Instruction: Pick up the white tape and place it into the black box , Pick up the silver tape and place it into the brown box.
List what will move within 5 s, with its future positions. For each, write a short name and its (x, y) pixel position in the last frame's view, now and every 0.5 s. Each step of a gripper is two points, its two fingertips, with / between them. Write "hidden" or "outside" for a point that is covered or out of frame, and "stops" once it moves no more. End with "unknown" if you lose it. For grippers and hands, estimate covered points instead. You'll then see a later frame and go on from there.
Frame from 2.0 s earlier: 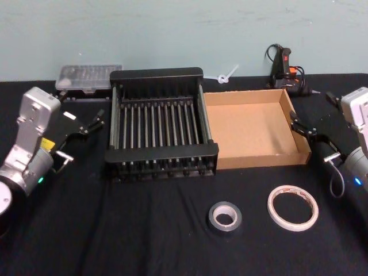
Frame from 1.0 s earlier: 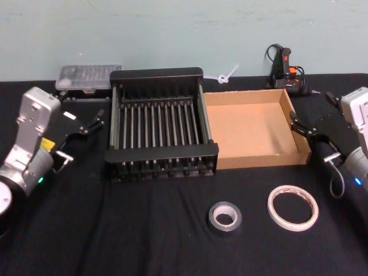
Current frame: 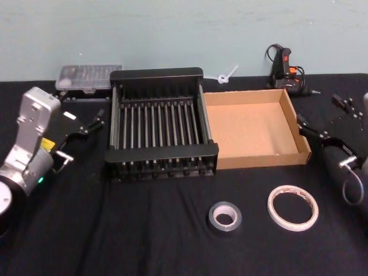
robot's right gripper: (299, 116)/(332, 99) (299, 161)/(329, 140) (297, 179)/(324, 157) (293, 186)/(320, 165) (289, 190)/(315, 171) (285, 196)/(311, 177) (284, 199)/(310, 181) (284, 199)/(310, 182) (284, 199)/(310, 182) (286, 197)/(308, 183) (296, 192)/(301, 189)

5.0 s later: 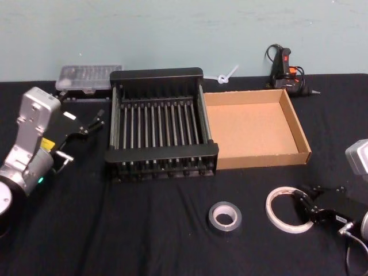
white tape roll: (290, 210) (288, 208) (283, 187) (274, 161) (255, 135) (232, 125) (209, 119) (191, 113) (185, 111) (178, 129) (181, 139)
robot's right gripper: (296, 192)/(301, 189) (297, 192)/(300, 190) (297, 180)/(300, 178) (286, 144)/(289, 142) (266, 118)/(270, 117) (242, 110)/(245, 108) (219, 103)/(222, 101) (200, 96)/(203, 94) (195, 95)/(198, 93) (193, 96)/(199, 92) (187, 100)/(203, 88)

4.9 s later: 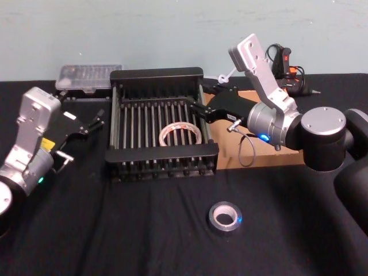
robot's right gripper: (188, 99)/(203, 88) (183, 103)/(208, 85) (190, 101)/(215, 82) (216, 112)/(241, 92) (234, 151)/(257, 127) (232, 188)/(252, 162) (228, 203)/(247, 176) (225, 210)/(244, 184) (223, 212)/(242, 186) (220, 215)/(238, 189) (220, 214)/(236, 191)

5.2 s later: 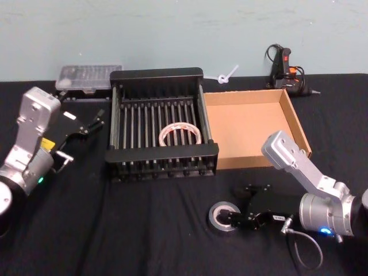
silver tape roll: (225, 219) (226, 217) (228, 213) (234, 190) (248, 145) (256, 123) (258, 122) (257, 136) stops
robot's right gripper: (221, 212)/(235, 193) (227, 205)/(232, 198) (228, 204)/(231, 200) (234, 177)/(237, 173) (253, 128)/(257, 125) (263, 109)/(268, 106) (263, 108)/(268, 106) (258, 110)/(270, 104) (259, 108)/(288, 93) (281, 102)/(315, 86) (286, 113)/(320, 100)

